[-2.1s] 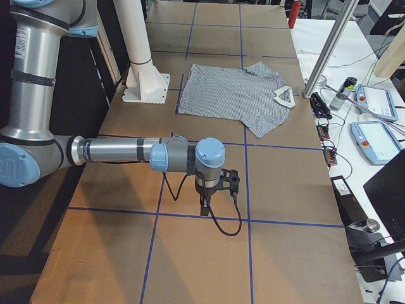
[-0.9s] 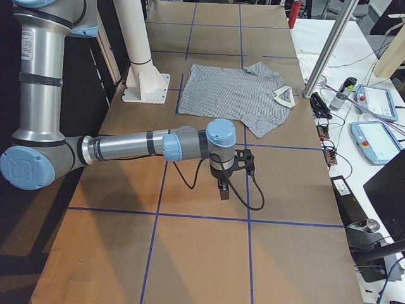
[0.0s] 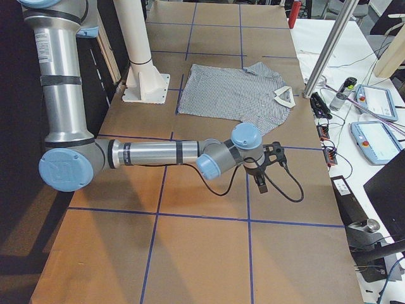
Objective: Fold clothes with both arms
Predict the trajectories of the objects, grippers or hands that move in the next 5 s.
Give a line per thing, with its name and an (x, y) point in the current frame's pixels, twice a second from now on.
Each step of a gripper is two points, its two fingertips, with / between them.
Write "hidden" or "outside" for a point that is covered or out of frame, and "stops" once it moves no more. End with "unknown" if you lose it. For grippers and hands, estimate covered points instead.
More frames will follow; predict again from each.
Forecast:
robot's right gripper: (259, 165)/(265, 185) (273, 134)/(274, 150) (272, 125)/(271, 135) (267, 128)/(265, 136) (264, 129)/(262, 137) (263, 130)/(261, 138) (262, 130)/(260, 139) (262, 131)/(260, 139) (261, 134)/(261, 135) (262, 122)/(261, 122) (261, 102)/(260, 102)

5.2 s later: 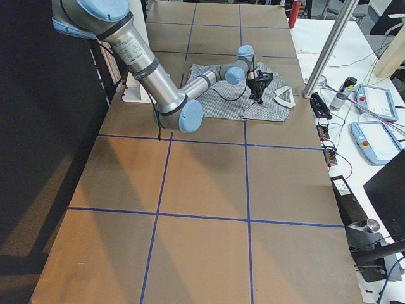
robot's left gripper: outside/(250, 4) outside/(250, 4) (261, 2)/(253, 8) (260, 30)/(254, 36) (263, 46)/(261, 50) (264, 57)/(264, 60) (264, 60)/(263, 63) (262, 61)/(262, 65) (261, 63)/(261, 66) stops
robot's right gripper: (261, 100)/(261, 100) (259, 96)/(257, 98) (264, 90)/(258, 99) (269, 103)/(267, 114) (269, 119)/(269, 133) (269, 121)/(269, 135) stops

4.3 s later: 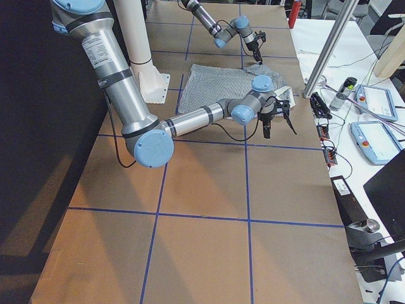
robot's left gripper: (261, 63)/(261, 66) (262, 64)/(262, 64) (261, 68)/(261, 68) (256, 81)/(256, 81) (255, 84)/(255, 85) (253, 77)/(251, 83) (243, 65)/(239, 71) (227, 54)/(222, 59) (211, 54)/(208, 58) (199, 61)/(199, 64) (197, 63)/(197, 66)
robot's right gripper: (268, 123)/(268, 138) (268, 123)/(268, 138) (268, 123)/(268, 138) (268, 123)/(268, 138) (268, 122)/(268, 137) (265, 114)/(263, 128) (236, 105)/(232, 119) (202, 103)/(197, 116) (189, 100)/(183, 111) stops

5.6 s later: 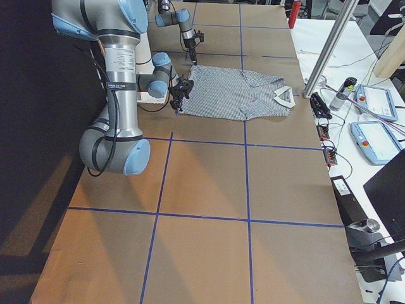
robot's right gripper: (188, 100)/(182, 111) (188, 100)/(182, 111) (188, 101)/(182, 112) (188, 101)/(182, 112) (188, 101)/(182, 112) (188, 102)/(182, 113) (188, 102)/(182, 113) (188, 104)/(182, 114) (189, 108)/(184, 117) (186, 109)/(182, 116) (183, 108)/(181, 113)

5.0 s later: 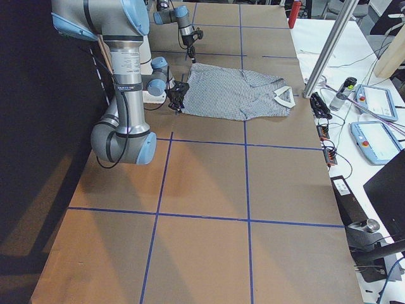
striped polo shirt: (234, 94) (230, 92) (226, 90) (223, 89) (223, 90) (228, 92) (234, 95) (236, 95) stops
robot's left gripper: (195, 64)/(195, 64) (195, 64)/(195, 64) (193, 58)/(193, 58) (187, 37)/(187, 37) (203, 37)/(203, 37) (229, 40)/(228, 40) (248, 49)/(248, 49) (258, 60)/(258, 60) (259, 62)/(259, 62) (256, 57)/(252, 62) (249, 54)/(244, 61)
robot's right gripper: (183, 108)/(181, 113) (182, 110)/(181, 111) (179, 98)/(179, 99) (171, 82)/(171, 82) (183, 79)/(182, 80) (211, 83)/(211, 83) (241, 93)/(241, 94) (256, 108)/(256, 108) (257, 113)/(256, 115) (260, 110)/(257, 118) (263, 113)/(262, 124)

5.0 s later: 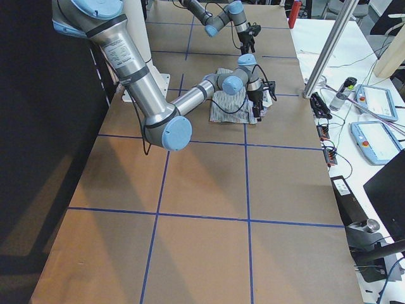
striped polo shirt: (238, 96) (238, 96) (238, 96) (238, 96) (238, 96) (240, 95) (247, 89) (254, 83) (258, 79) stops
robot's left gripper: (249, 54)/(244, 61) (232, 60)/(229, 66) (224, 67)/(223, 70) (221, 69)/(219, 72) (219, 72)/(219, 72) (227, 65)/(227, 66) (254, 56)/(254, 56) (277, 56)/(277, 56) (279, 51)/(277, 56) (278, 49)/(274, 58) (277, 49)/(273, 58)
robot's right gripper: (263, 113)/(262, 124) (263, 114)/(263, 126) (264, 114)/(263, 126) (264, 114)/(263, 126) (264, 115)/(263, 126) (263, 115)/(263, 127) (263, 115)/(263, 127) (264, 115)/(263, 127) (262, 109)/(258, 121) (259, 95)/(253, 103) (248, 92)/(242, 98)

